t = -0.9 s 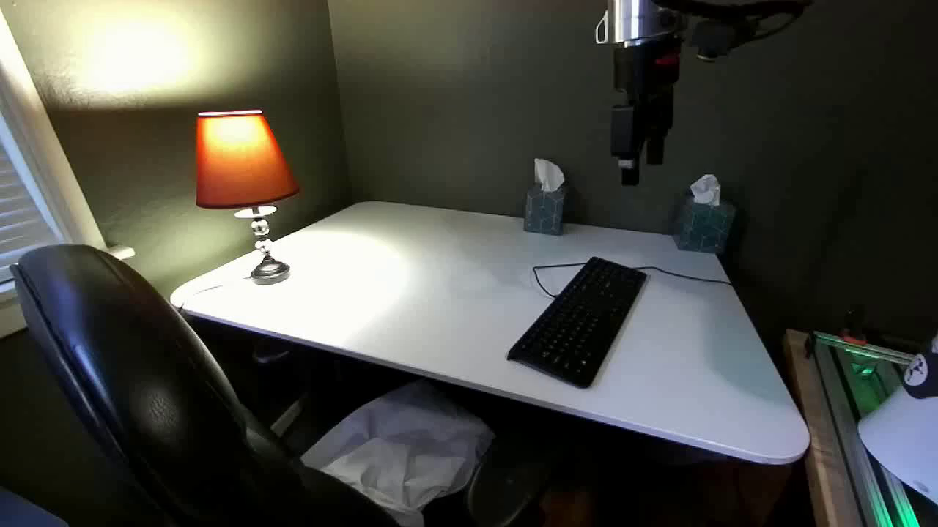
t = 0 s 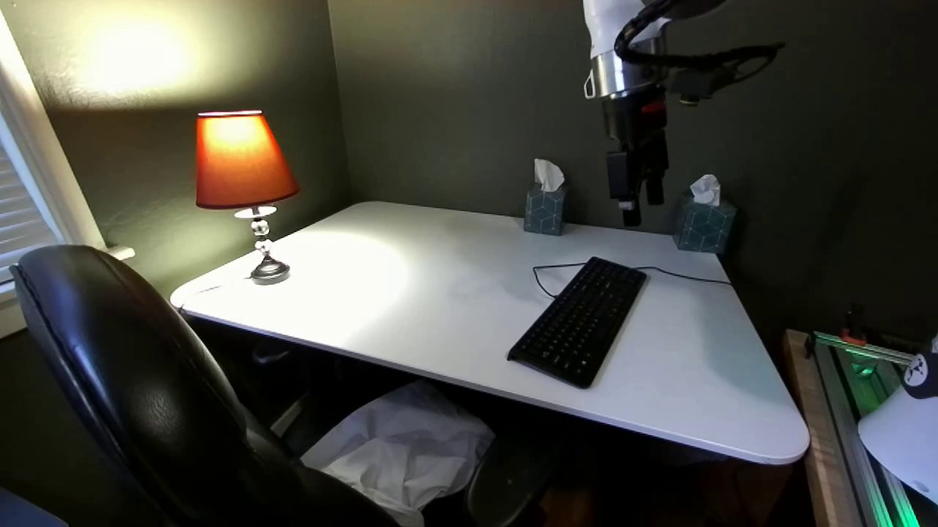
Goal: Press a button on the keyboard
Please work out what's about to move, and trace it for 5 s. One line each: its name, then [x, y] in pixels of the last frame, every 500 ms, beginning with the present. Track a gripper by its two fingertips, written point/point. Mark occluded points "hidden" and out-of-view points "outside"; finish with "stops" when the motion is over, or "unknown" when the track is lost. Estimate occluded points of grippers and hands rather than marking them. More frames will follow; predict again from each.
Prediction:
gripper: [654, 204]/[634, 224] [641, 266]/[621, 287] [619, 292]/[599, 314] [609, 309]/[596, 324] [597, 323]/[595, 325] [592, 333]/[592, 333] [588, 340]/[588, 340] [584, 343]/[583, 343] stops

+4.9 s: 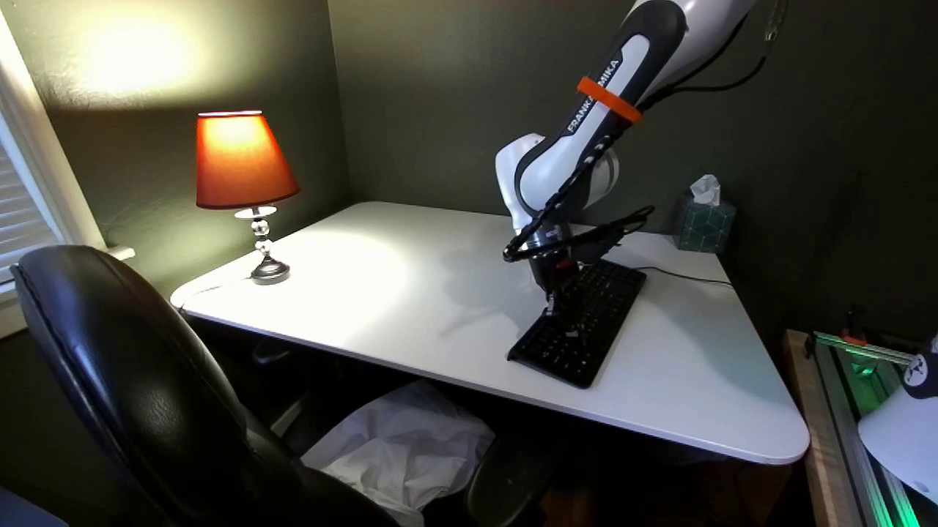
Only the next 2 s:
gripper: [580, 346]/[580, 346] [579, 345]/[579, 345] [579, 330]/[576, 333] [582, 301]/[568, 317] [584, 275]/[562, 295]

